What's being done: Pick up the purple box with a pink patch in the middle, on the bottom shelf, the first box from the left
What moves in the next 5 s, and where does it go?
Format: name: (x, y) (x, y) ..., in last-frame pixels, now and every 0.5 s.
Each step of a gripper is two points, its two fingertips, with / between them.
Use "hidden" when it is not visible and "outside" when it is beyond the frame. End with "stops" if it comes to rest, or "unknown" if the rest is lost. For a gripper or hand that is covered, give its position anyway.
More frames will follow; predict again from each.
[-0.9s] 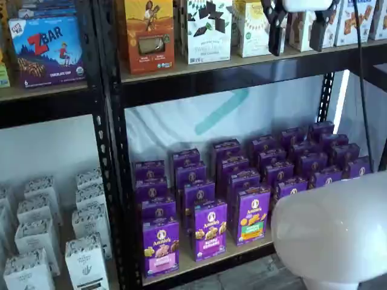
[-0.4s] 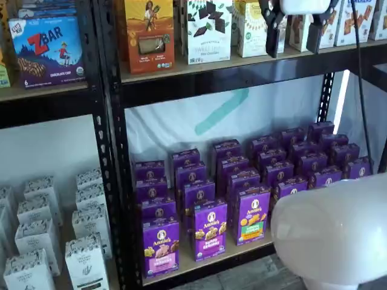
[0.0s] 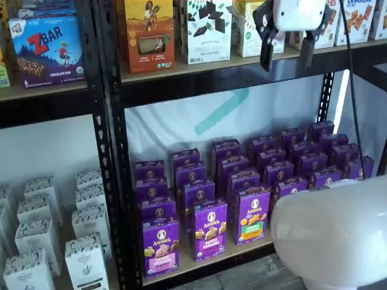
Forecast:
white gripper with black fingers: (267, 70)/(305, 66) (260, 101)/(297, 95) (249, 135)/(284, 128) (238, 166)/(270, 161) (228, 192)/(262, 186) (220, 210)/(251, 204) (217, 223)/(249, 216) (211, 232)/(241, 225) (205, 236)/(234, 229) (200, 233)/(228, 225) (195, 229)/(222, 221)

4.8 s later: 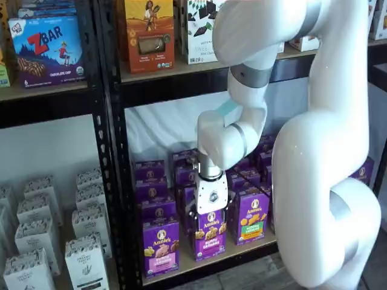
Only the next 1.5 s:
white gripper with black fingers: (197, 231)/(225, 223) (192, 225)/(218, 218) (187, 220)/(212, 213) (184, 216)/(209, 210)

